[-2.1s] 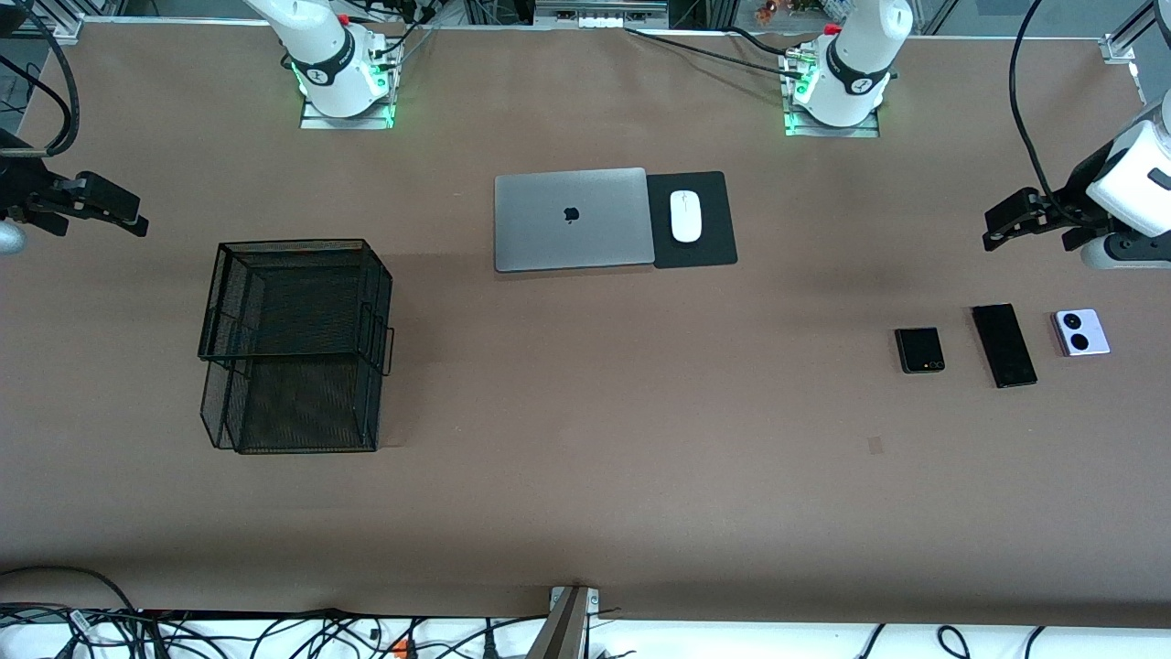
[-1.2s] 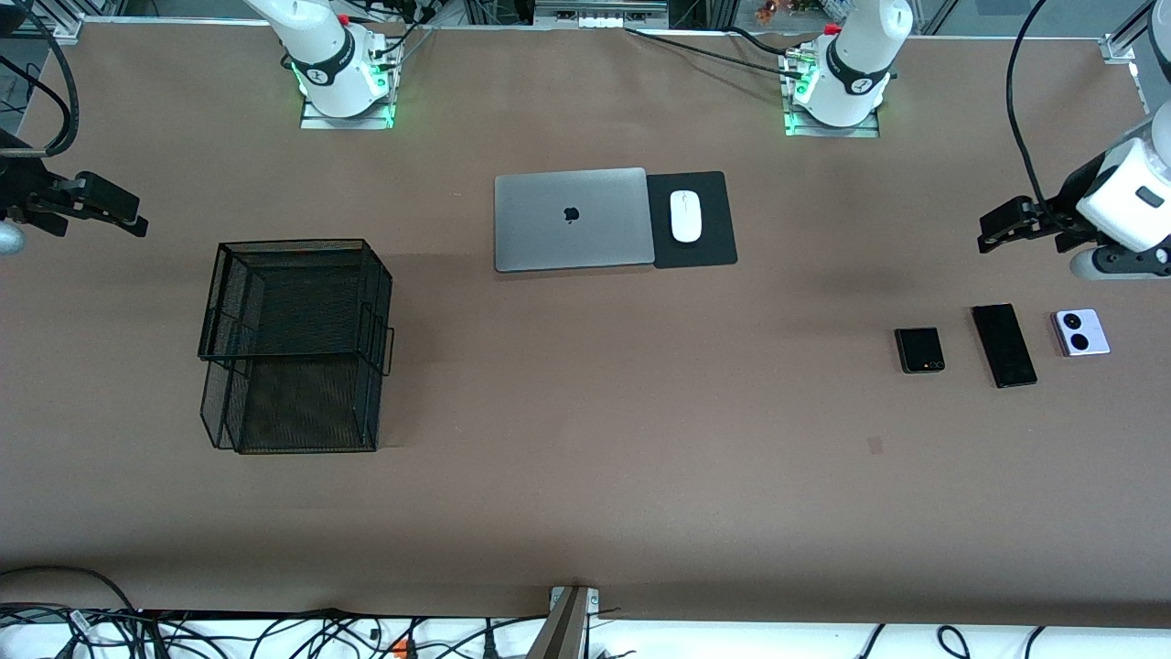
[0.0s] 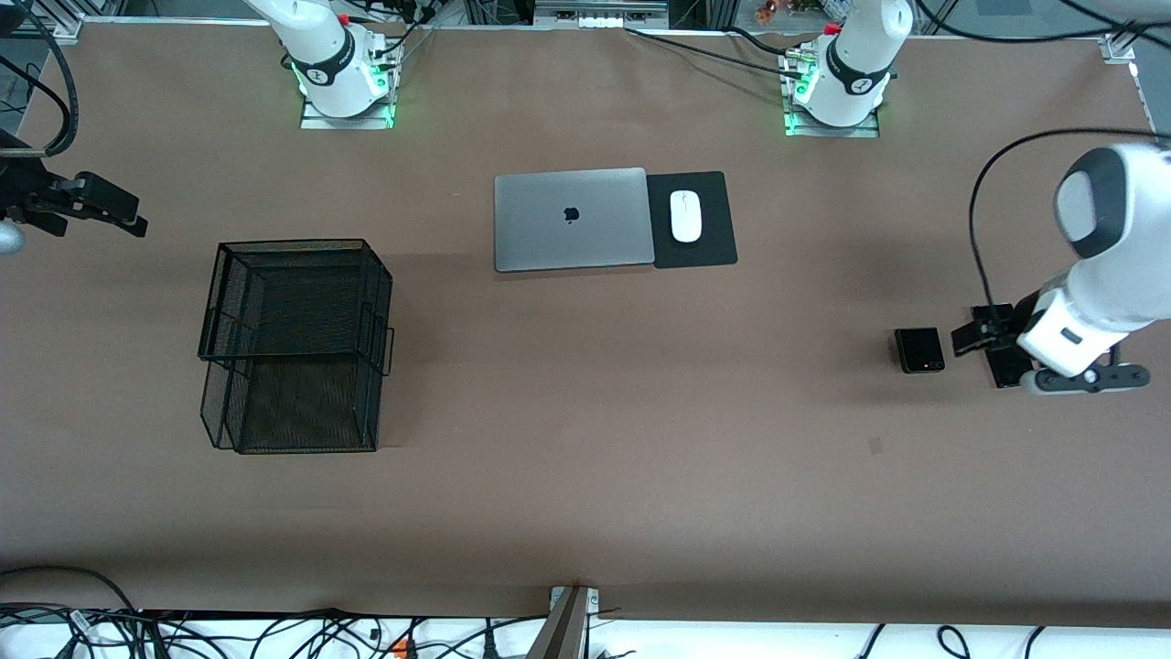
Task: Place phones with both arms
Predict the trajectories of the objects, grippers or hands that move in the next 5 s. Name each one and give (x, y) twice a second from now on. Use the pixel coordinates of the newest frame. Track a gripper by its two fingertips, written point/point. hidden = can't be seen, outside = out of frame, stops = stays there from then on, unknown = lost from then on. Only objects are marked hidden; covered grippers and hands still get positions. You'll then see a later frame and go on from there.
small square black phone: (919, 350) (919, 350) (919, 350) (919, 350) (919, 350) (923, 358) (895, 363) hidden hidden hidden hidden
robot's left gripper: (957, 350)/(1018, 346) (918, 359)/(970, 355) (902, 356)/(949, 351) (895, 352)/(942, 348) (893, 351)/(935, 347) (899, 358)/(937, 355) (877, 357)/(920, 360) (753, 349)/(795, 359) (605, 334)/(644, 340) (575, 332)/(613, 337) (573, 336)/(619, 342)

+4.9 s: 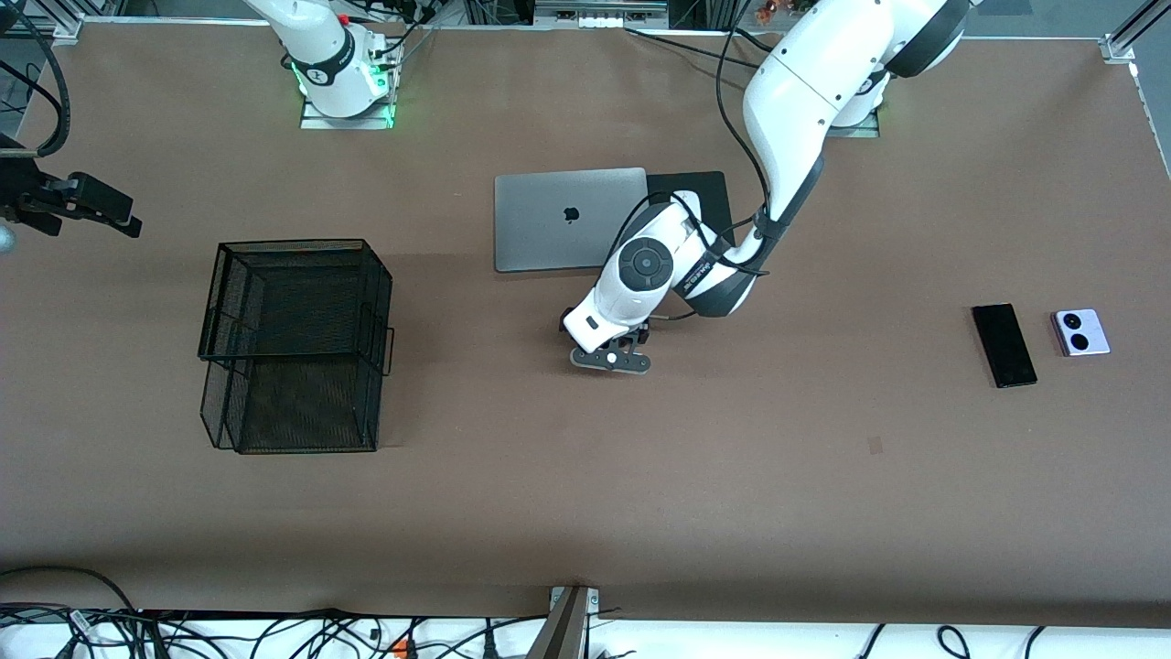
small square black phone: hidden (598, 341) (598, 341) (598, 341) (598, 341) (598, 341) (598, 341) (598, 341) (597, 341) (594, 342) (494, 333)
long black smartphone: (1003, 344) (1003, 344) (1003, 344) (1003, 344) (1003, 344) (1003, 344) (1003, 344) (1003, 344) (1003, 347) (1002, 351) (916, 345)
robot's left gripper: (572, 333)/(618, 340) (627, 342)/(679, 343) (827, 359)/(884, 346) (957, 350)/(1015, 339) (1009, 360)/(1064, 352) (993, 355)/(1042, 348) (985, 346)/(1032, 338) (980, 343)/(1027, 337) (980, 345)/(1018, 341) (980, 348)/(1020, 346) (974, 338)/(1016, 337)
robot's right gripper: (61, 229)/(135, 231) (76, 237)/(149, 238) (232, 285)/(299, 284) (428, 292)/(489, 295) (543, 288)/(600, 295) (574, 314)/(625, 320) (575, 325)/(622, 335) (576, 333)/(622, 342) (573, 336)/(615, 345) (575, 340)/(614, 348) (536, 319)/(582, 327)

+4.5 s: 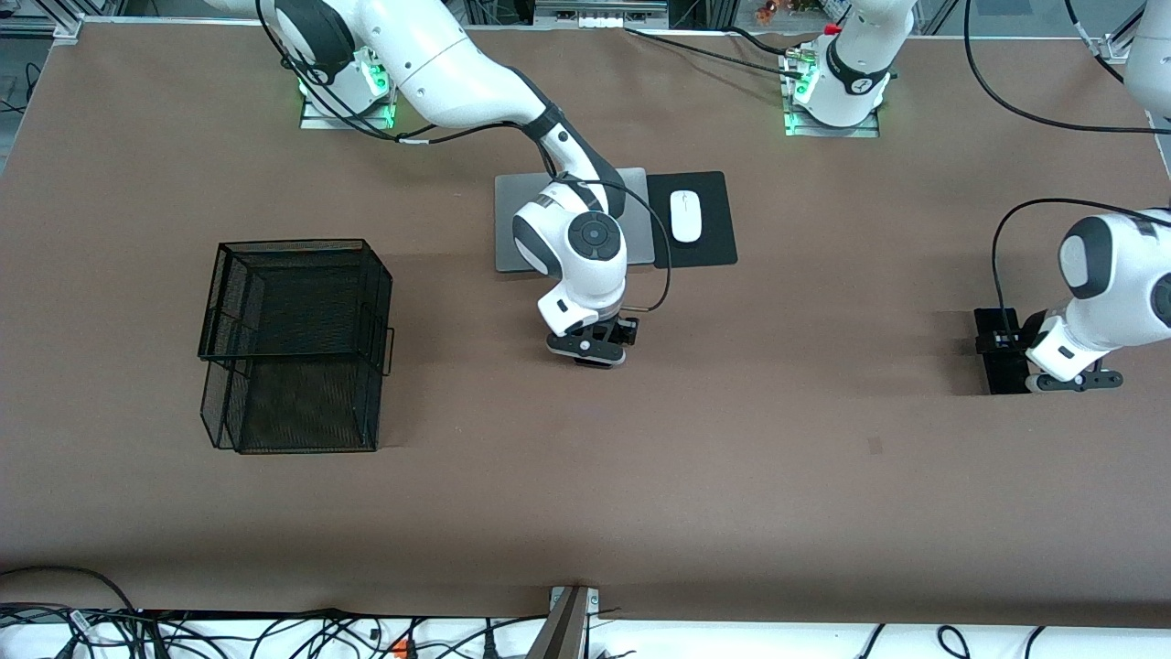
small square black phone: (595, 342) (494, 333) (394, 323) (263, 313) (249, 300) stops
long black smartphone: (1003, 351) (917, 345) (831, 338) (701, 338) (633, 331) (600, 329) stops
robot's left gripper: (980, 348)/(1020, 346) (974, 338)/(1016, 337) (865, 332)/(908, 340) (678, 333)/(719, 338) (608, 328)/(647, 333) (578, 323)/(615, 326) (583, 333)/(630, 336) (691, 336)/(745, 335) (878, 361)/(936, 360) (1005, 363)/(1065, 357) (1069, 353)/(1127, 344)
robot's right gripper: (576, 340)/(614, 348) (537, 319)/(582, 328) (395, 317)/(449, 317) (229, 316)/(283, 310) (207, 293)/(253, 288) (222, 296)/(265, 294) (209, 305)/(261, 303) (176, 300)/(234, 298) (246, 296)/(309, 300) (449, 295)/(507, 310) (568, 293)/(621, 306)

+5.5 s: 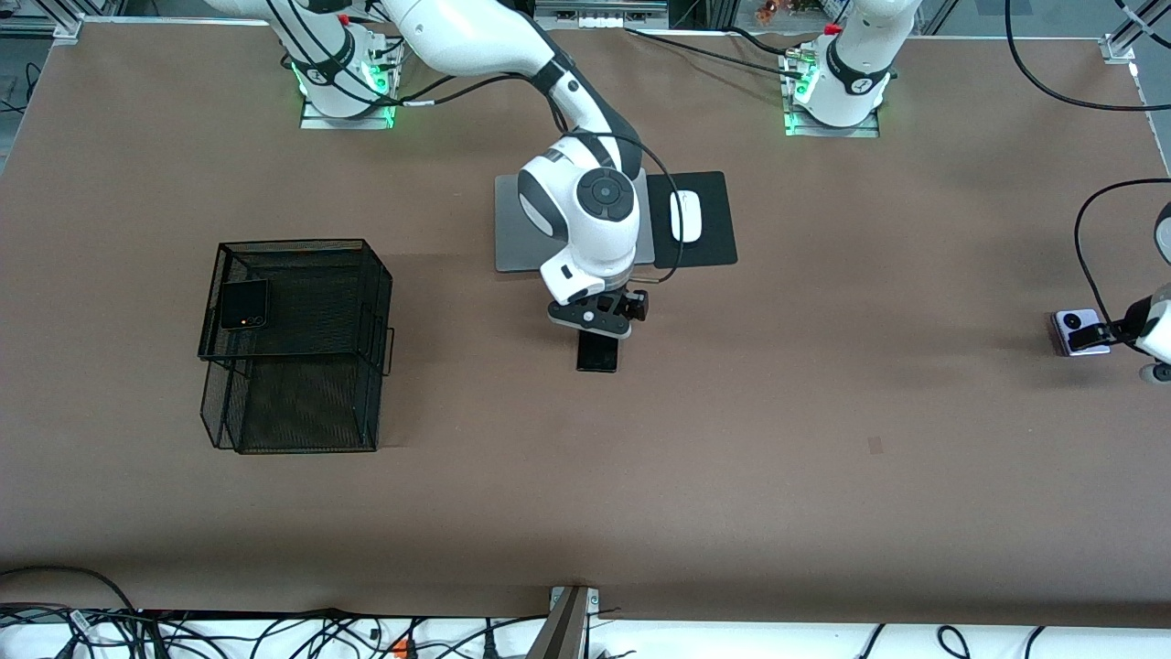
long black smartphone: (598, 329) (598, 329) (598, 329) (598, 329) (598, 330) (596, 331) (575, 325) (524, 306) (401, 293) (330, 277) (302, 277)
lilac flip phone: (1081, 331) (1081, 331) (1081, 331) (1081, 331) (1084, 335) (1099, 343) (1084, 342) (996, 346) (818, 342) hidden hidden
robot's left gripper: (1074, 346)/(1129, 338) (1068, 326)/(1119, 325) (1057, 330)/(1106, 331) (1058, 331)/(1101, 332) (1059, 333)/(1102, 334) (1078, 339)/(1124, 344) (1086, 334)/(1138, 340) (1009, 339)/(1066, 344) (793, 340)/(845, 348) (637, 333)/(681, 340) (587, 334)/(628, 337)
robot's right gripper: (576, 311)/(624, 324) (573, 324)/(619, 335) (570, 326)/(616, 335) (575, 323)/(621, 330) (575, 324)/(620, 331) (580, 326)/(617, 332) (570, 316)/(610, 323) (528, 288)/(575, 296) (368, 283)/(420, 289) (261, 270)/(308, 272) (288, 274)/(332, 274)

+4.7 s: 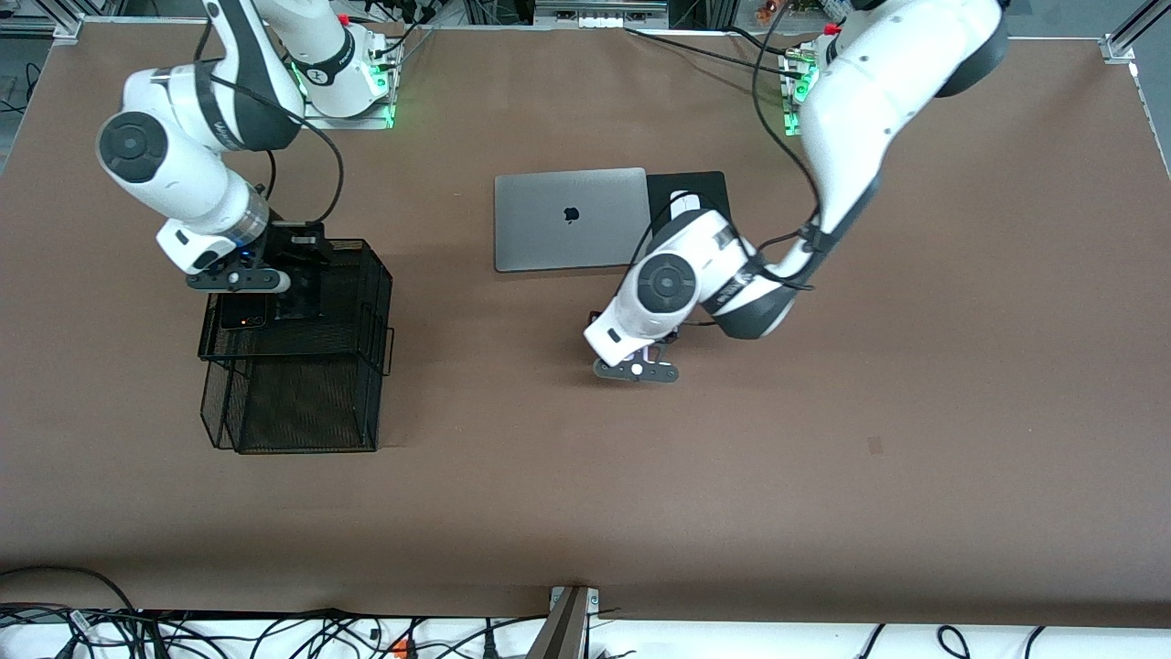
long black smartphone: (300, 271) (303, 281) (307, 291) stops
robot's left gripper: (604, 332)/(647, 336) (580, 332)/(621, 335) (583, 337)/(630, 338) (676, 338)/(734, 329) (837, 328)/(908, 328) (956, 285)/(1034, 285) (993, 265)/(1068, 263) (986, 232)/(1060, 230) stops
robot's right gripper: (277, 266)/(321, 267) (289, 282)/(332, 283) (288, 291)/(332, 292) (268, 284)/(324, 285) (265, 275)/(326, 279) (435, 281)/(493, 292) (542, 299)/(596, 310) (569, 320)/(620, 324) (578, 335)/(627, 336) stops

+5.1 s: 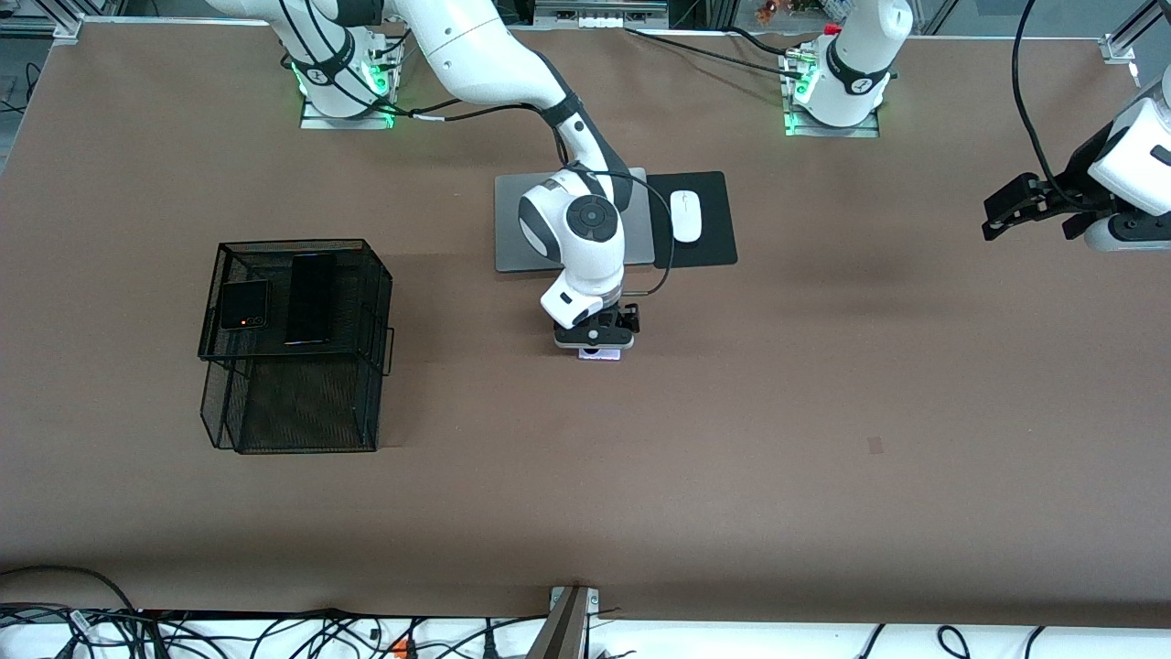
lilac flip phone: (598, 337) (597, 337) (598, 337) (583, 319) (451, 339) (291, 370) (249, 401) (279, 414) (298, 411) stops
robot's right gripper: (573, 339)/(619, 340) (574, 340)/(616, 341) (577, 340)/(618, 341) (563, 316)/(609, 320) (445, 326)/(499, 327) (235, 362)/(292, 354) (217, 407)/(267, 402) (267, 420)/(312, 415) (273, 414)/(317, 409) (251, 402)/(304, 399) (204, 367)/(263, 361)

